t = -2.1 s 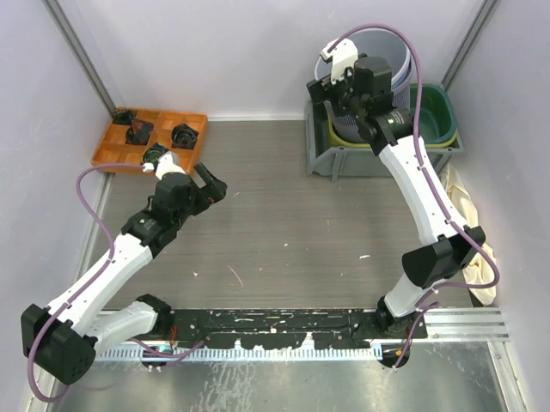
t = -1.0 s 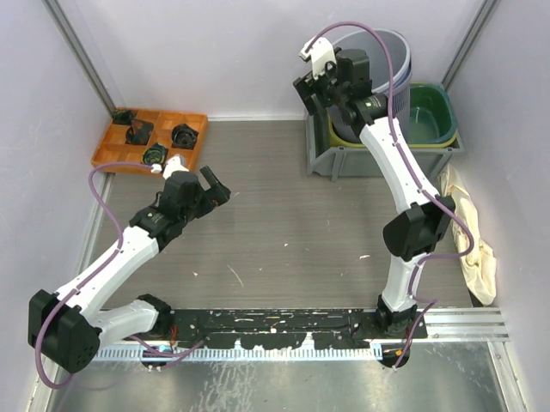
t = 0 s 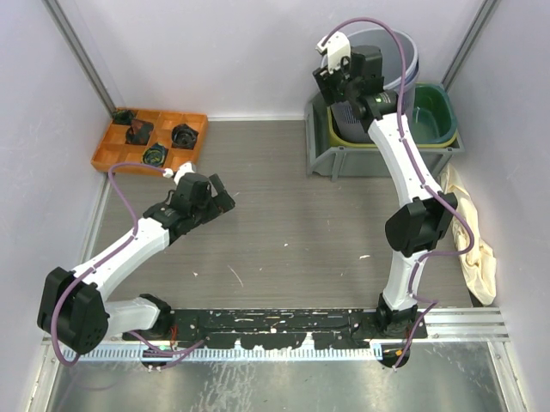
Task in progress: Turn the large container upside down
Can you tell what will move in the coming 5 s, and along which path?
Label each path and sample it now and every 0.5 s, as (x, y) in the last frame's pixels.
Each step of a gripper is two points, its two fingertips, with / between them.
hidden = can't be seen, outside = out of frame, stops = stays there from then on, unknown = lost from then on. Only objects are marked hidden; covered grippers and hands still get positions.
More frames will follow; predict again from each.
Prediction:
light grey round bucket: (370, 82) (387, 81) (397, 77) (398, 77) (396, 77) (417, 63) (413, 51) (387, 43) (325, 95) (268, 154) (228, 196)
blue footed bucket: (371, 86) (387, 84) (398, 82) (399, 82) (397, 82) (397, 83) (390, 84) (383, 84) (380, 84) stops
large grey slotted bin: (371, 89) (387, 88) (398, 85) (399, 85) (397, 85) (396, 86) (389, 87) (383, 87) (380, 86) stops
yellow tub: (392, 116) (392, 116) (398, 114) (403, 113) stops
grey crate: (384, 133) (384, 133) (389, 131) (394, 129) stops
robot's left gripper: (207, 215)/(232, 201) (208, 216)/(233, 203) (210, 218)/(236, 205) (212, 219)/(237, 206) (212, 219)/(237, 207) (211, 216)/(237, 205) (211, 210)/(238, 199) (209, 202)/(237, 191) (187, 184)/(216, 173) (127, 170)/(161, 153) (76, 170)/(116, 148)
robot's right gripper: (326, 88)/(345, 76) (344, 76)/(355, 70) (365, 71)/(376, 66) (363, 79)/(371, 75) (355, 83)/(360, 80) (391, 53)/(397, 50) outside (381, 10)/(388, 7) (342, 36)/(347, 32) (259, 113)/(260, 112) (230, 151)/(230, 153)

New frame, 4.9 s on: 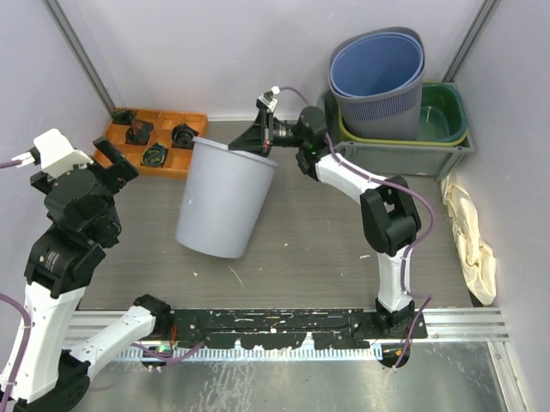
light grey round bucket: (225, 197) (239, 195) (240, 179) (251, 177) (242, 178) (189, 192) (139, 206) (134, 209) stops
robot's left gripper: (80, 170)/(119, 148) (73, 170)/(114, 149) (91, 163)/(132, 146) (100, 164)/(141, 149) (177, 171)/(212, 178) (174, 158)/(211, 162) (230, 144)/(266, 153) (182, 147)/(221, 147) (177, 174)/(208, 166) (182, 187)/(211, 176) (185, 194)/(213, 183)
robot's right gripper: (229, 148)/(228, 150) (259, 148)/(259, 150) (287, 148)/(287, 148) (293, 185)/(302, 184) (300, 184)/(319, 162) (272, 188)/(275, 165) (232, 168)/(242, 140) (332, 28)/outside (333, 72)/(363, 53) (337, 87)/(367, 73) (341, 105)/(370, 93)

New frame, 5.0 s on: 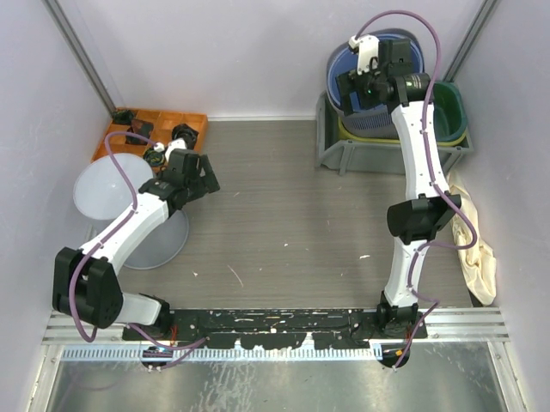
blue footed bucket: (376, 83) (376, 84) (383, 84) (388, 83) (397, 82) (415, 81) (421, 77) (421, 81) (421, 88) (440, 86) (404, 86)
large grey slotted bin: (376, 86) (376, 87) (383, 87) (388, 86) (398, 85) (418, 82) (422, 81) (417, 87) stops
robot's left gripper: (186, 194)/(213, 183) (187, 197)/(215, 186) (186, 197)/(214, 186) (186, 199)/(214, 188) (186, 197)/(214, 187) (187, 198)/(214, 187) (187, 199)/(214, 187) (199, 194)/(203, 192) (200, 188)/(201, 188) stops
robot's right gripper: (341, 108)/(370, 95) (341, 115)/(369, 103) (345, 116)/(364, 100) (352, 117)/(363, 106) (351, 112)/(363, 103) (383, 130)/(391, 123) (383, 132)/(389, 125) (378, 90)/(380, 89) (404, 83)/(407, 83) (430, 76)/(432, 76) (475, 45)/(478, 44)

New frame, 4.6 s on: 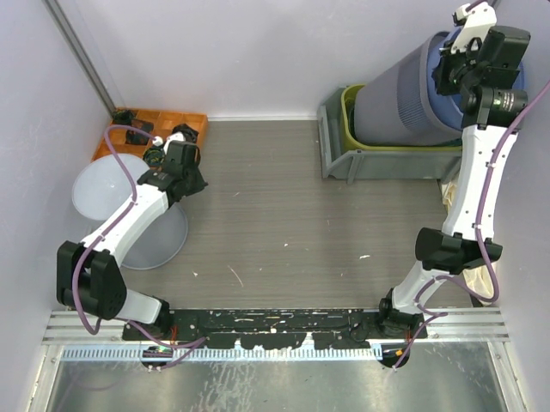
blue footed bucket: (445, 84) (389, 86) (332, 88) (277, 102) (244, 188) (239, 209) (251, 200) (255, 213) (251, 219) (245, 224) (245, 224)
robot's left gripper: (199, 184)/(199, 184) (199, 184)/(199, 184) (198, 186)/(199, 186) (159, 162)/(160, 162) (103, 147)/(105, 146) (128, 148)/(130, 148) (150, 152)/(153, 152) (158, 153)/(164, 152) (206, 95)/(237, 102) (286, 122)/(315, 130) (310, 170)/(341, 176)
robot's right gripper: (437, 73)/(440, 73) (504, 20)/(508, 20) outside (316, 82)/(316, 82) (276, 158)/(275, 159) (273, 171)/(273, 173) (287, 168)/(288, 170) (287, 194)/(299, 194) (263, 180)/(281, 161) (401, 46)/(448, 28) (423, 67)/(463, 57)

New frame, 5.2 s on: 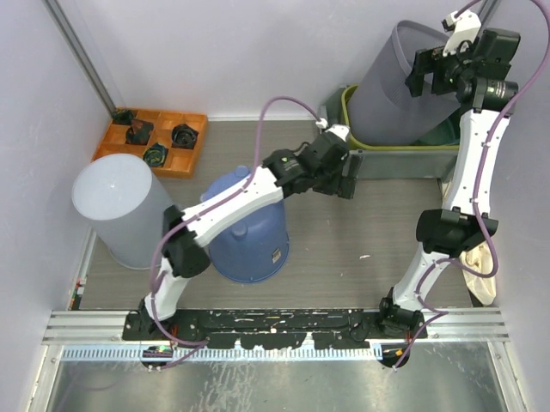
light grey round bucket: (130, 210) (125, 210) (109, 206) (98, 193) (99, 184) (96, 181) stops
blue footed bucket: (245, 224) (217, 237) (181, 249) (141, 252) (109, 255) (95, 258) (88, 262) (80, 266) (74, 270) stops
large grey slotted bin: (412, 85) (412, 85) (413, 84) (425, 78) (416, 75) (362, 66) (283, 147) (248, 180) (241, 174) (239, 182) (247, 192)
robot's left gripper: (323, 183)/(353, 190) (279, 218)/(307, 225) (236, 232)/(265, 234) (194, 233)/(224, 224) (169, 236)/(195, 221) (153, 241)/(178, 224) (139, 240)/(163, 221) (126, 242)/(150, 223) (120, 228)/(146, 209) (125, 225)/(151, 206) (130, 223)/(155, 204)
robot's right gripper: (407, 81)/(441, 72) (392, 87)/(415, 79) (380, 89)/(382, 88) (389, 80)/(392, 79) (387, 81)/(390, 79) (375, 55)/(377, 52) (305, 113)/(304, 114) (258, 155)/(258, 157) (286, 145)/(285, 151) (287, 156)/(295, 156) (296, 189)/(308, 185)

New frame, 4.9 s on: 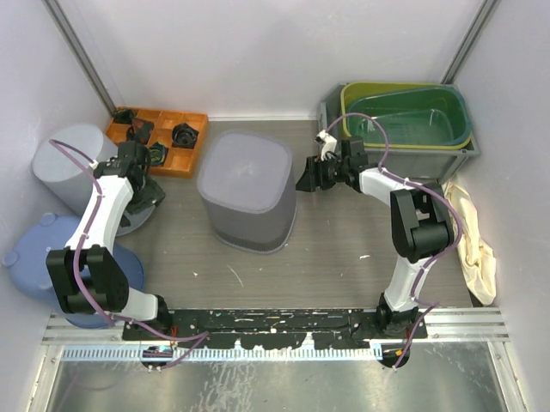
large grey slotted bin: (247, 191) (244, 197) (243, 200) (238, 179) (229, 145) (227, 115) (235, 113) stops
robot's left gripper: (129, 223)/(154, 205) (130, 164)/(160, 151) (171, 171)/(195, 178) (158, 182)/(187, 184) (172, 201)/(198, 198) (171, 183)/(202, 177) (190, 191)/(220, 189) (216, 179)/(247, 175) stops
robot's right gripper: (295, 188)/(307, 184) (317, 179)/(326, 164) (312, 240)/(309, 219) (246, 272)/(249, 240) (250, 198)/(267, 176) (242, 162)/(261, 142) (281, 136)/(303, 111) (450, 108)/(487, 97) (452, 119)/(485, 109) (443, 132)/(473, 122) (460, 123)/(470, 120)

